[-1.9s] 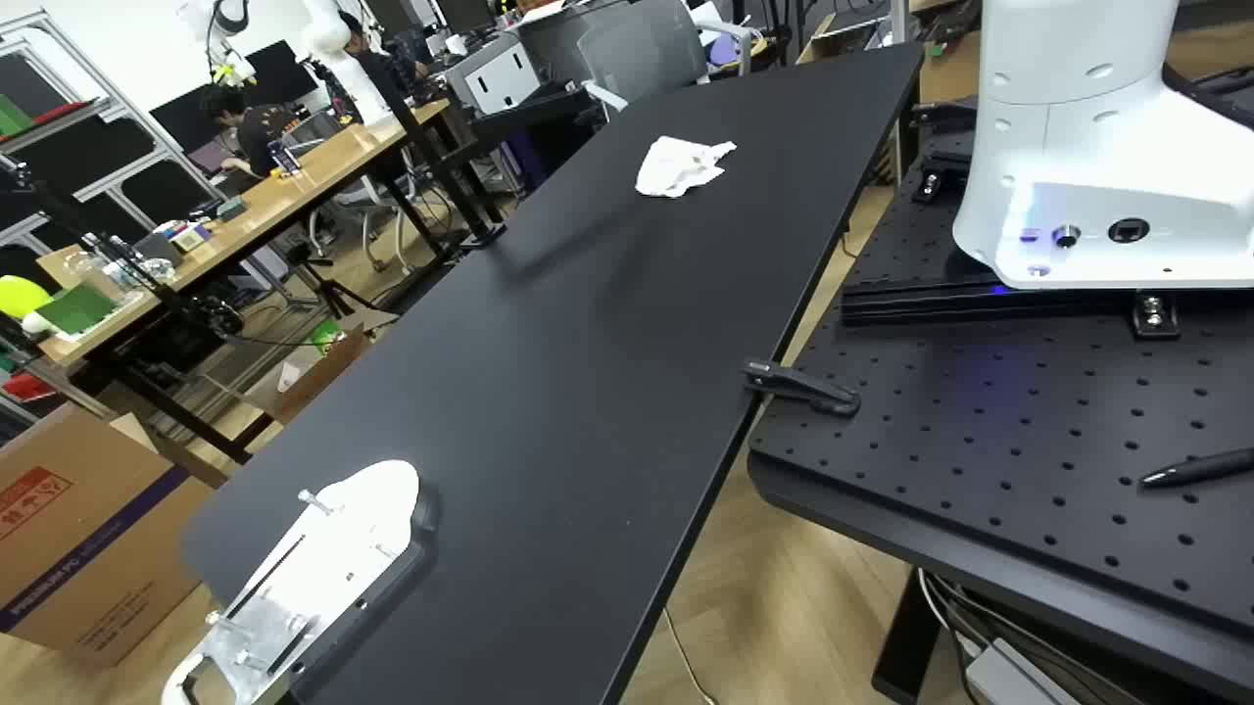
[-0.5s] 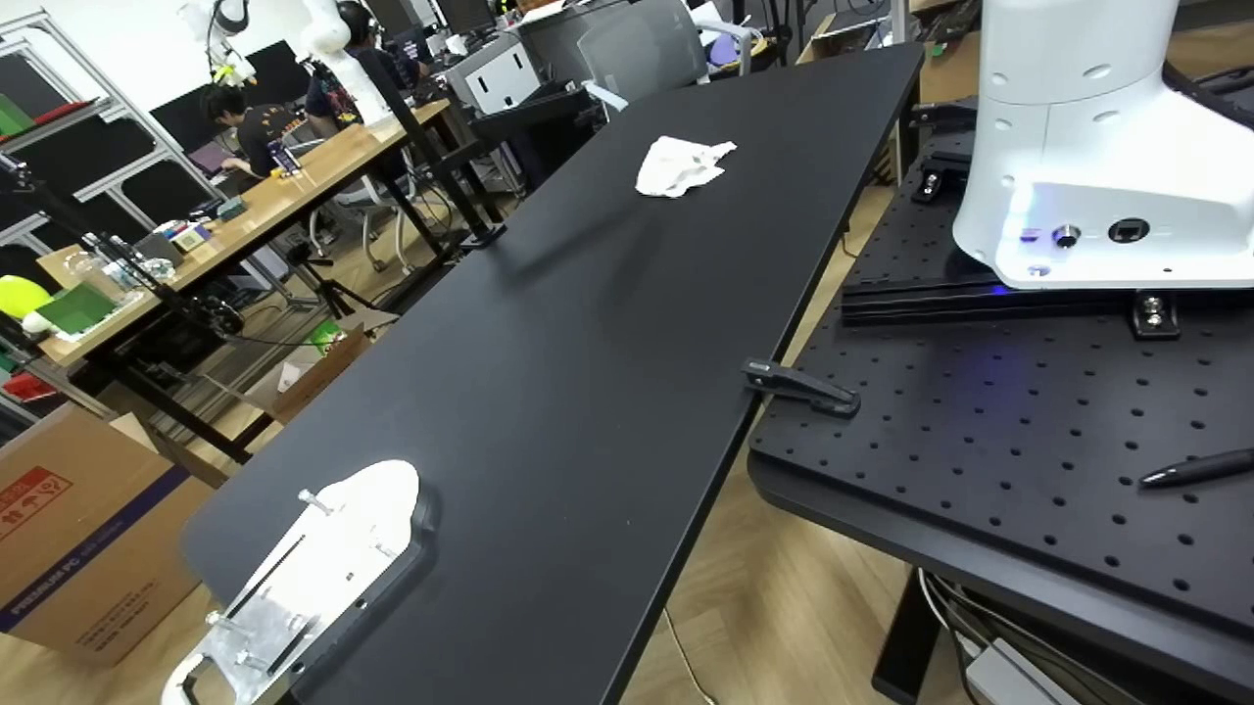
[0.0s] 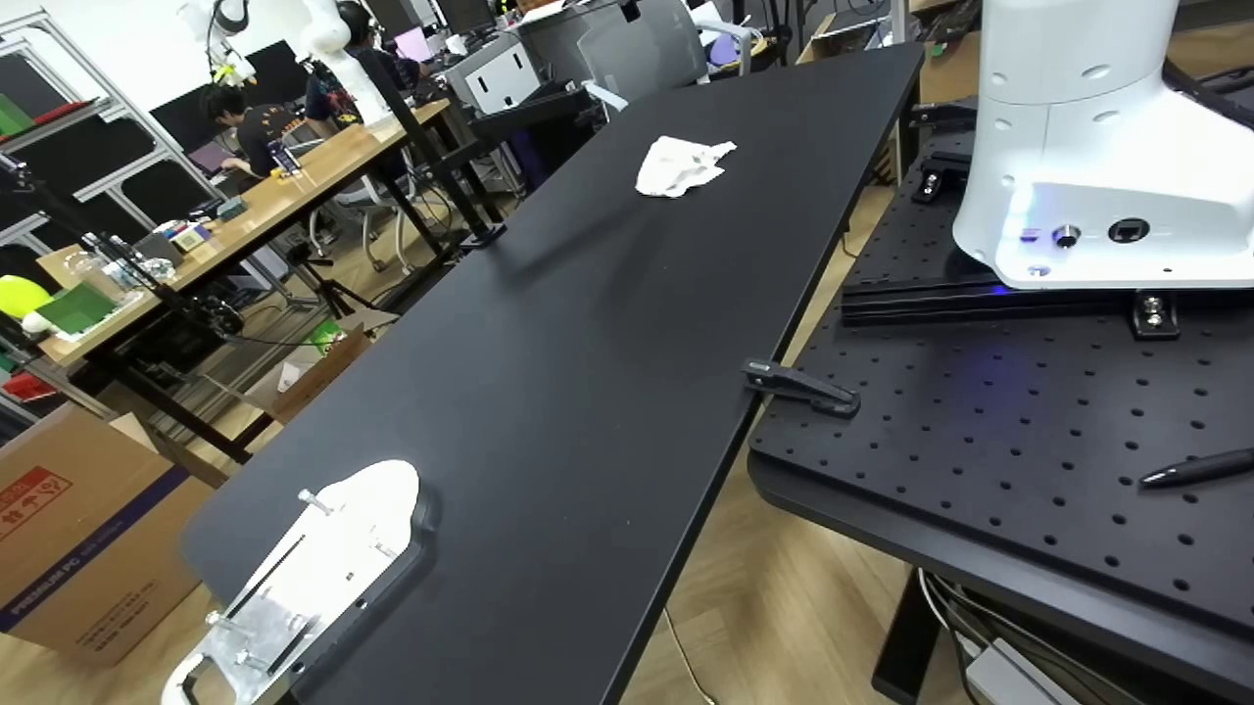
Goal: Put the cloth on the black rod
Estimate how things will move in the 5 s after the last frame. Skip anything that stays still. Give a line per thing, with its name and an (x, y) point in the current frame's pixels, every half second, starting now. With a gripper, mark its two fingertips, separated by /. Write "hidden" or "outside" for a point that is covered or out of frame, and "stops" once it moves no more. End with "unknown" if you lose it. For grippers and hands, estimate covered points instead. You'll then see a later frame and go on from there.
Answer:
white cloth: (680, 166) (680, 166) (680, 166) (680, 166) (680, 166) (680, 166) (680, 166) (680, 164) (678, 144) (644, 101) (614, 83)
robot gripper: (631, 18)/(645, 0) (611, 25)/(624, 0) (631, 74)/(643, 45) (668, 118)/(679, 87) (674, 147)/(684, 117) (666, 157)/(676, 128) (663, 162)/(670, 140) (662, 157)/(667, 147) (658, 132)/(662, 127) (619, 79)/(623, 73) (586, 71)/(591, 66)

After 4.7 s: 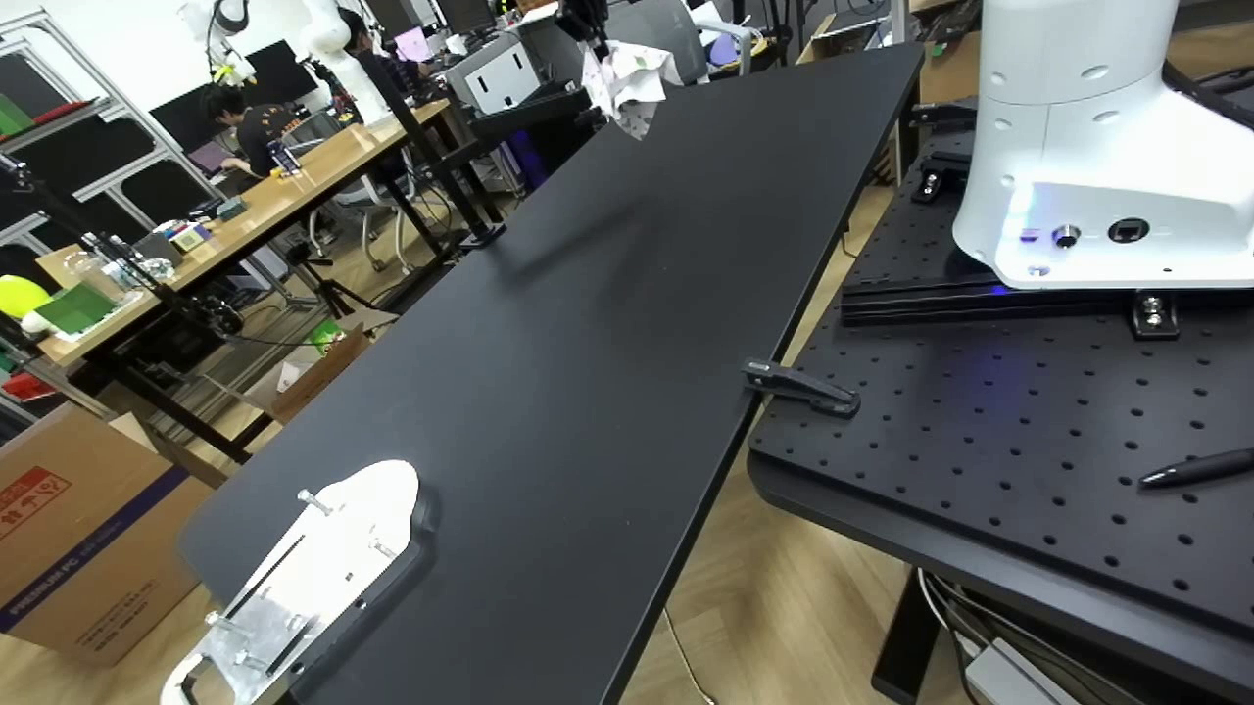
white cloth: (629, 84) (607, 82) (585, 80) (572, 78) (573, 78) (561, 105) (547, 130) (550, 91) (570, 52) (590, 44) (592, 47)
robot gripper: (602, 59)/(605, 53) (579, 77)/(583, 72) (556, 95)/(561, 91) (544, 108)/(549, 104) (547, 110)/(553, 106) (534, 120)/(540, 116) (520, 121)/(526, 117) (524, 71)/(530, 68) (541, 21)/(547, 17) (556, 7)/(562, 3) (558, 14)/(564, 10)

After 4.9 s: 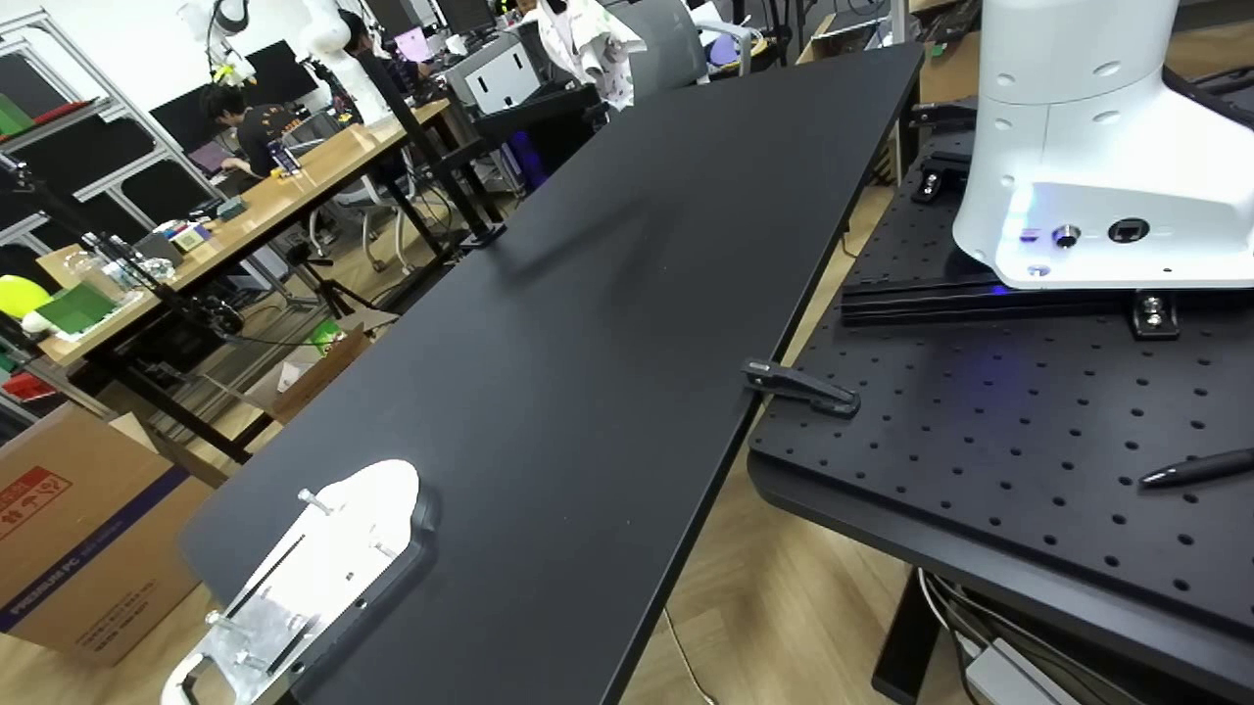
white cloth: (592, 45) (590, 59) (589, 73) (583, 86) (572, 95) (575, 84) (578, 73) (578, 80) (576, 87) (576, 93) (578, 104)
robot gripper: (558, 12)/(564, 8) (557, 32)/(563, 28) (555, 51)/(561, 47) (549, 68)/(555, 65) (535, 77)/(541, 73) (538, 67)/(544, 63) (543, 58)/(549, 54) (544, 68)/(550, 64) (539, 81)/(545, 77) (539, 87)/(545, 84) (545, 105)/(551, 101)

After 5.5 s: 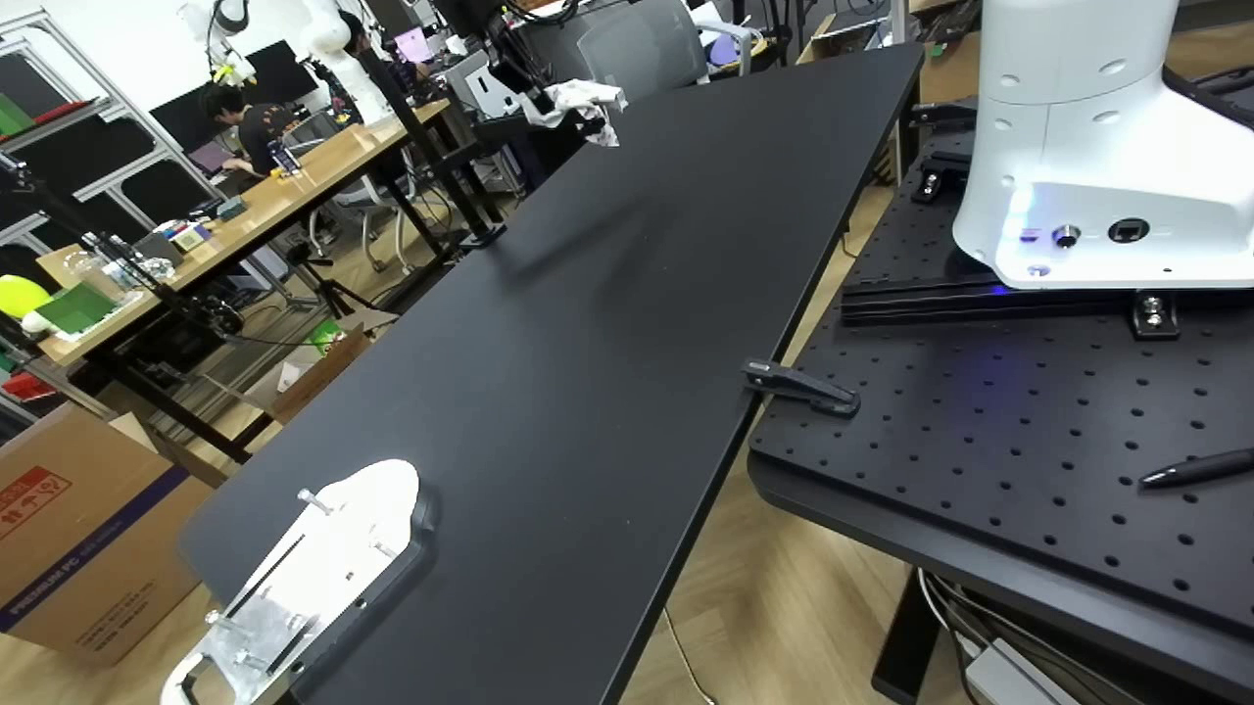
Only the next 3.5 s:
white cloth: (578, 106) (578, 107) (576, 105) (568, 105) (554, 110) stops
robot gripper: (545, 112)/(551, 108) (546, 116)/(552, 112) (547, 122)/(555, 114) (543, 131)/(556, 113) (527, 134)/(540, 108) (500, 126)/(512, 100) (469, 120)/(483, 93) (460, 118)/(476, 88)

